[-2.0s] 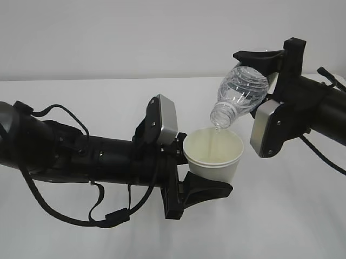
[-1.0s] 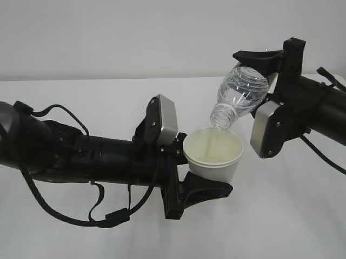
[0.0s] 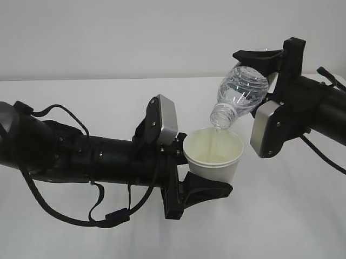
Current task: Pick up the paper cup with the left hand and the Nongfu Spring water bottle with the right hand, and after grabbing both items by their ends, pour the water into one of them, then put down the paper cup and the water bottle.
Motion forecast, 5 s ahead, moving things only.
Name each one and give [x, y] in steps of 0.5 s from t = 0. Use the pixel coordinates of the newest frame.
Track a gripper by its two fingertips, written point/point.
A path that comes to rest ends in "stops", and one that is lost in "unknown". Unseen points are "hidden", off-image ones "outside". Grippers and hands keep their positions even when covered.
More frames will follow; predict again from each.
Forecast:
white paper cup: [213, 160] [213, 160] [213, 160] [213, 162] [214, 167] [214, 169] [214, 168] [213, 167] stops
robot's left gripper: [220, 162]/[229, 187] [220, 162]/[229, 187] [220, 162]/[229, 187] [221, 163]/[229, 189] [221, 167]/[228, 194] [221, 169]/[228, 197] [221, 168]/[228, 195] [221, 168]/[228, 195] [221, 165]/[228, 192] stops

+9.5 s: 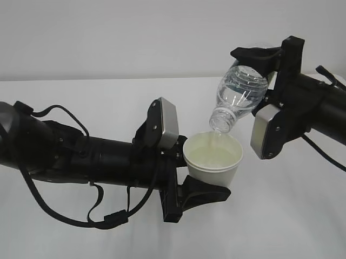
clear plastic water bottle: [243, 86] [243, 87] [243, 87] [243, 87] [243, 87] [243, 87] [242, 86] [242, 84] [242, 81] [245, 76] [248, 71]
robot's right gripper: [232, 81]/[235, 55] [232, 81]/[234, 55] [232, 81]/[234, 55] [232, 81]/[234, 55] [232, 81]/[234, 55] [232, 81]/[234, 55] [231, 81]/[234, 55] [229, 80]/[234, 53] [228, 80]/[235, 51] [227, 79]/[237, 50] [228, 77]/[241, 47]

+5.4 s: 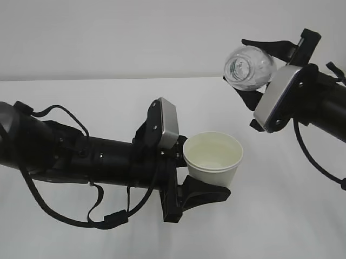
clear plastic water bottle: [250, 67] [256, 61] [258, 56] [262, 54] [264, 52] [270, 53] [278, 56] [284, 68] [289, 81] [294, 93] [289, 106]
robot's right gripper: [229, 76]/[243, 47] [231, 72]/[249, 45] [230, 71]/[250, 46] [230, 72]/[250, 50] [230, 71]/[251, 53] [236, 70]/[258, 55] [249, 73]/[272, 62] [260, 77]/[284, 68] [265, 94]/[289, 88] [268, 104]/[292, 100] [266, 117]/[289, 113]

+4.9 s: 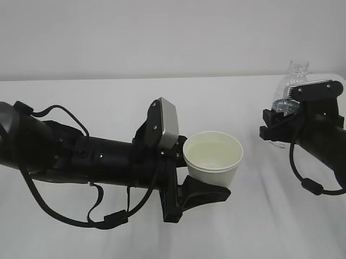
white paper cup: [212, 165] [212, 161] [205, 142] [183, 125] [159, 110] [132, 98] [113, 93] [89, 87] [66, 84] [52, 90] [46, 95]
robot's left gripper: [219, 165]/[227, 191] [219, 162]/[227, 187] [209, 143]/[221, 165] [193, 129]/[207, 147] [160, 112]/[174, 125] [135, 102]/[150, 113] [115, 98]/[130, 107] [91, 93]/[107, 99] [66, 88]/[83, 93] [47, 89]/[65, 92] [47, 102]/[66, 105]

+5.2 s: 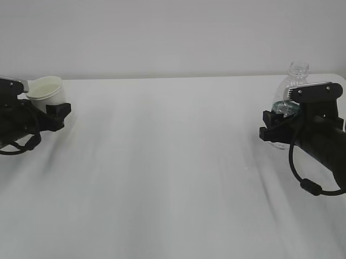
white paper cup: [48, 97] [44, 103] [40, 103] [40, 103] [40, 105] [41, 106] [42, 111] stops
robot's left gripper: [50, 103]/[68, 106] [45, 108]/[63, 110] [40, 108]/[59, 109] [40, 107]/[59, 109] [40, 110]/[59, 111] [41, 111]/[60, 112] [37, 110]/[61, 111] [36, 109]/[61, 111] [36, 117]/[60, 118] [30, 122]/[55, 123] [24, 139]/[49, 140]

